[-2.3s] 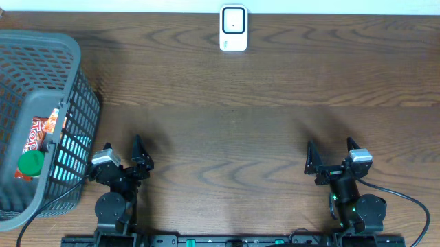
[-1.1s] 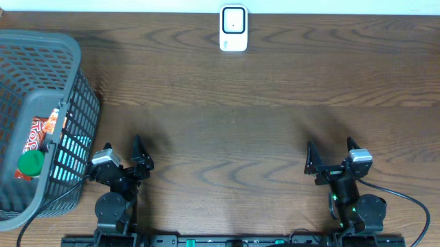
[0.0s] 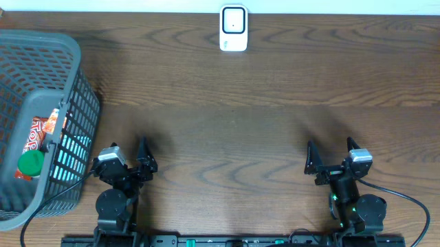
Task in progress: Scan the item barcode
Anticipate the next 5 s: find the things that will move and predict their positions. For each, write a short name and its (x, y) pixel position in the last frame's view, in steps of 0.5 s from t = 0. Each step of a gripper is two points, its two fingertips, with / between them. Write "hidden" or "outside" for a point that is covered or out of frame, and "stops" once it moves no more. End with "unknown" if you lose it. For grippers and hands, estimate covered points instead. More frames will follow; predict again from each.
robot's left gripper: (116, 144)/(143, 138) (110, 139)/(138, 133) (121, 126)/(150, 124) (133, 118)/(164, 121) (49, 112)/(92, 96) outside outside/(10, 128) (21, 174)/(35, 147) (30, 183)/(42, 156) (44, 188)/(54, 161) (41, 185)/(51, 159)

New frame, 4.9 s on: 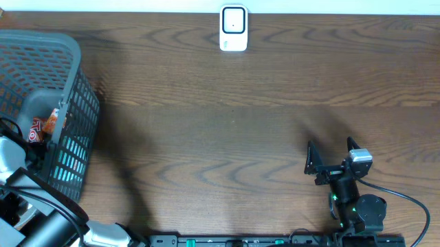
green-lidded jar: hidden hidden hidden hidden hidden (173, 102) (212, 123) hidden hidden hidden (219, 126)
robot's left gripper: (42, 185)/(53, 159) (35, 183)/(45, 156) (33, 180)/(42, 158) outside (78, 97)/(86, 73) (168, 112)/(176, 89) (210, 138)/(212, 118) (219, 143)/(220, 121) (217, 131)/(221, 102) (125, 95)/(144, 65) outside/(23, 88)

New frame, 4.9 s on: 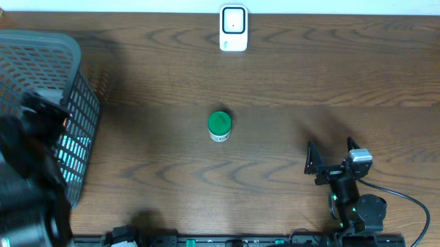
small orange packet: hidden hidden (54, 122) (54, 122) (58, 123) (60, 124) (62, 125) (56, 98) (38, 29) (250, 75) (265, 113)
robot's left gripper: (0, 132)/(30, 92) (10, 114)/(33, 83) (44, 127)/(64, 102) (51, 131)/(69, 107) (48, 122)/(58, 109) (41, 127)/(66, 105) (52, 132)/(78, 118) (58, 130)/(69, 124) (53, 55)/(68, 48) (246, 86)/(259, 90) (253, 125)/(264, 126)

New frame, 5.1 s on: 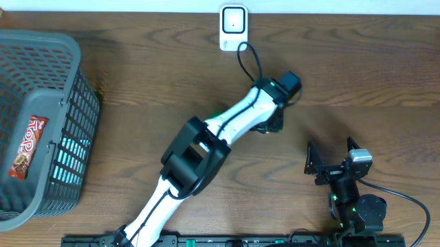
light teal pouch: (71, 156) (71, 156) (71, 156) (71, 156) (71, 156) (71, 156) (41, 128) (77, 92) (212, 43) (295, 86) (293, 114)
robot's left gripper: (257, 127)/(270, 128) (205, 38)/(245, 37) outside/(23, 75) (46, 147)/(66, 118) (64, 153)/(82, 128) (76, 163)/(84, 154) (45, 125)/(46, 124) (43, 79)/(44, 77) (220, 55)/(221, 55) (293, 93)/(293, 93) (288, 120)/(288, 120)

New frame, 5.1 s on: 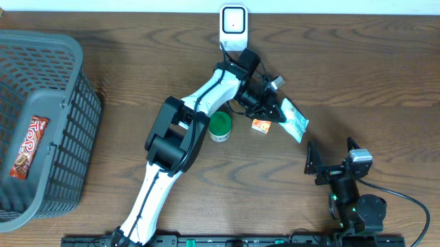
red candy bar: (30, 147) (30, 147) (30, 147) (30, 147) (30, 147) (30, 147) (30, 147) (30, 147) (28, 146) (25, 98) (117, 73)
robot's left gripper: (285, 121)/(286, 121) (275, 121)/(283, 120) (288, 71)/(305, 75) (79, 67)/(116, 45) outside/(11, 98) (15, 125)/(48, 109) (18, 123)/(53, 115) (19, 142)/(49, 132) (37, 141)/(38, 140) (29, 88)/(30, 87) (134, 77)/(135, 77)

